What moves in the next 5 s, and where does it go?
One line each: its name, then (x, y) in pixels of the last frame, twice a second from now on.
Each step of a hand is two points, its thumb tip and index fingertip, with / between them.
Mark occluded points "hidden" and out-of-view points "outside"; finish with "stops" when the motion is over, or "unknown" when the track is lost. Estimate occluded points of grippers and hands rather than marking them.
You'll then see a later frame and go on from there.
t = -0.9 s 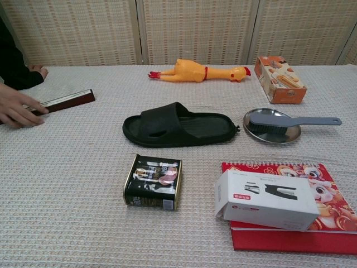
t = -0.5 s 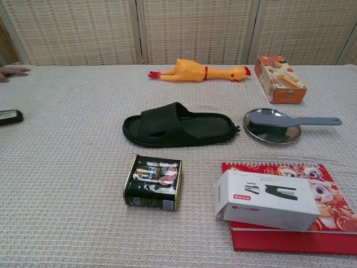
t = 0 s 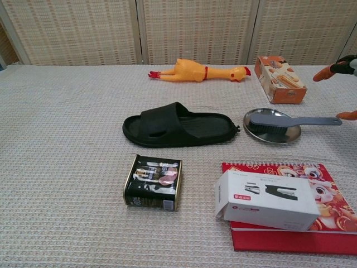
grey shoe brush: (291, 122) (291, 122) (291, 122) (292, 122) (291, 120) (279, 108) (254, 96) (224, 100) (216, 109) (215, 117) (214, 118)
robot hand with orange fingertips: (337, 116)/(314, 79) (295, 127)/(278, 99) (279, 131)/(266, 112) (274, 131)/(267, 114) (274, 128)/(268, 112) (266, 115)/(262, 99) (244, 105)/(237, 89) (217, 111)/(207, 97) (207, 124)/(197, 111) (205, 132)/(194, 118) (204, 133)/(192, 119)

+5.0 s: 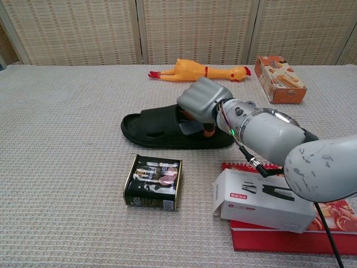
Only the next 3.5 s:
grey shoe brush: (214, 118) (220, 116) (219, 117) (219, 107) (259, 99) (295, 109) (293, 113) (289, 116)
robot hand with orange fingertips: (204, 133)/(192, 119) (209, 130)/(196, 116) (209, 131)/(196, 117) (208, 122)/(196, 107) (248, 114)/(237, 96) (283, 125)/(272, 107) (280, 129)/(270, 111) (282, 127)/(256, 98)

